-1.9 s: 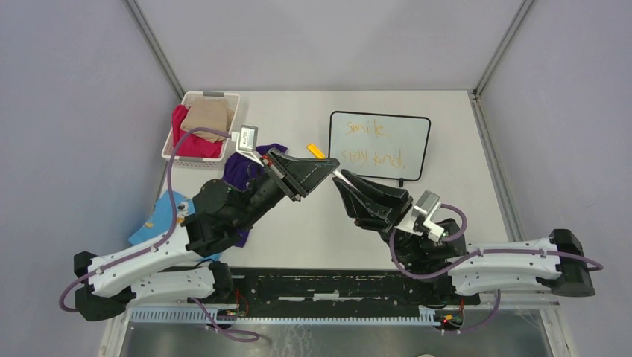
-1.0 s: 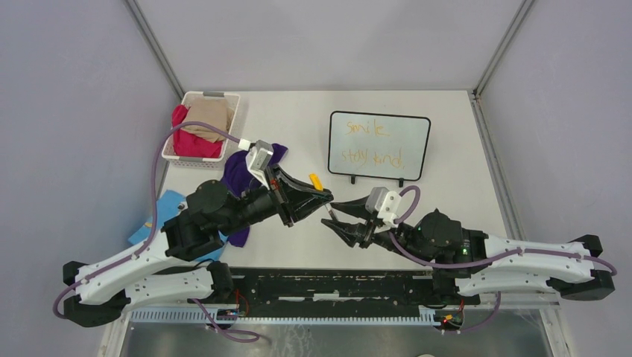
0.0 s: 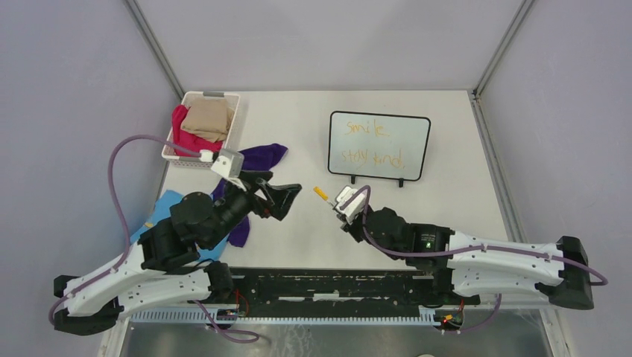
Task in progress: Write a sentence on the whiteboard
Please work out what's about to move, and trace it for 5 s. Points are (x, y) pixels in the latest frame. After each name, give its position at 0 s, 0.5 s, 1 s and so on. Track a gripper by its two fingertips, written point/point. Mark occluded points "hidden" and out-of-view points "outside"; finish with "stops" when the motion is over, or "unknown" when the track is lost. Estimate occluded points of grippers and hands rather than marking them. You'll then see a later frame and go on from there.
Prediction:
orange-capped marker: (333, 203) hidden (351, 221) (347, 216) (342, 206) (343, 202) (341, 201) (339, 203) (337, 205) (337, 205) (352, 216)
robot's left gripper: (275, 172)/(301, 184) (273, 179)/(303, 189) (277, 180)/(306, 191) (285, 182)/(314, 194) (317, 201)/(343, 210) (326, 186)/(345, 191) (340, 188)/(346, 190) (342, 190)/(344, 191) (336, 193)/(337, 194) (333, 193)/(336, 194) (276, 162)/(299, 165)
robot's right gripper: (340, 212)/(340, 212) (354, 226)/(354, 226) (359, 227)/(359, 227) (357, 225)/(357, 225) (346, 214)/(346, 214) (344, 213)/(344, 213) (341, 214)/(341, 214) (342, 215)/(342, 215) (336, 214)/(343, 201) (335, 210)/(335, 210) (360, 213)/(360, 213)

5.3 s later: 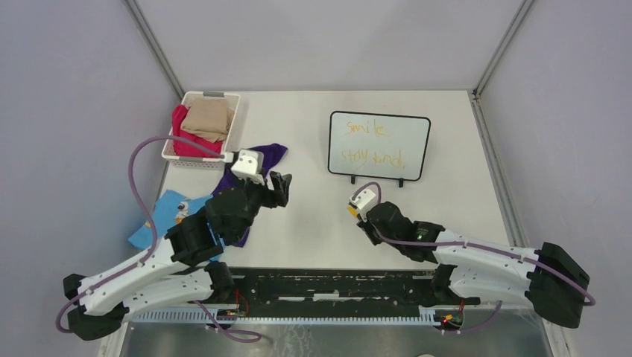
robot's left gripper: (265, 168)/(290, 174) (268, 176)/(293, 182) (270, 176)/(294, 183) (271, 177)/(295, 183) (272, 178)/(296, 184) (272, 178)/(296, 184) (273, 178)/(297, 185) (271, 177)/(296, 184) (270, 177)/(295, 184) (274, 178)/(298, 186) (277, 180)/(301, 188)
robot's right gripper: (365, 225)/(365, 225) (365, 231)/(365, 231) (365, 230)/(365, 230) (365, 230)/(366, 229) (363, 229)/(365, 227) (362, 230)/(367, 226) (362, 230)/(369, 225) (361, 212)/(376, 203) (398, 202)/(410, 202) (408, 205)/(416, 208) (403, 195)/(409, 198)

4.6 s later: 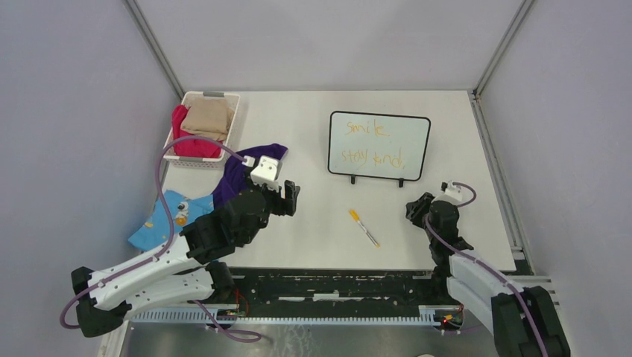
robot's left gripper: (274, 178)/(298, 186) (278, 180)/(301, 188) (278, 180)/(302, 188) (279, 180)/(302, 188) (275, 178)/(300, 186) (268, 167)/(300, 168) (269, 158)/(302, 156) (262, 116)/(297, 106) (282, 90)/(321, 95) (187, 70)/(218, 58) (228, 69)/(266, 58)
robot's right gripper: (408, 204)/(416, 207) (403, 193)/(409, 197) (403, 186)/(407, 190) (402, 184)/(406, 188) (404, 179)/(416, 183) (378, 160)/(404, 158) (383, 124)/(419, 128) (397, 120)/(435, 124) (401, 94)/(443, 99) (455, 103)/(495, 108) (426, 115)/(464, 116)

